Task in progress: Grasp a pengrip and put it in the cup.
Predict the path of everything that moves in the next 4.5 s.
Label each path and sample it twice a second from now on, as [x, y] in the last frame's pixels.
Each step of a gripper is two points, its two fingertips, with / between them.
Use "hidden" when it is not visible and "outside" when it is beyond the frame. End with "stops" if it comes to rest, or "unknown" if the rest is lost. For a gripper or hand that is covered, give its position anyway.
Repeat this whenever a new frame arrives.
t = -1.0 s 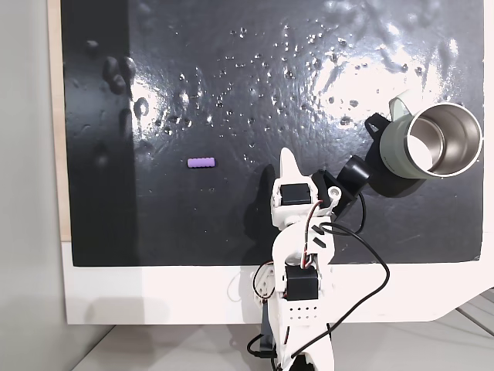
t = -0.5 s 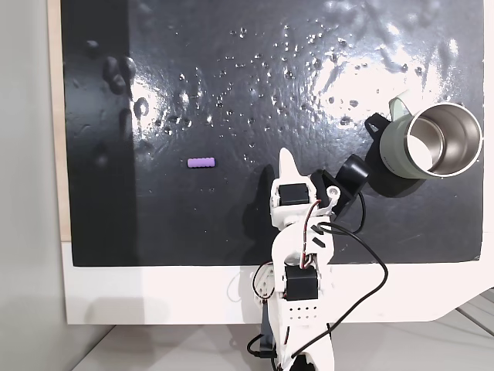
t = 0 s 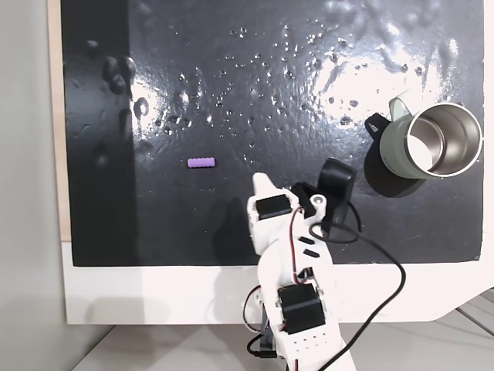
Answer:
purple pen grip: [201, 162] [201, 162] hidden hidden hidden hidden hidden [230, 133] [391, 118] [489, 121]
gripper: [262, 172]/[262, 172] [224, 168]/[223, 159] [207, 162]/[210, 137] [212, 169]/[215, 149] [212, 170]/[215, 150] [208, 163]/[208, 161] [201, 144]/[201, 142] [250, 127]/[250, 125] [406, 118]/[407, 117] outside

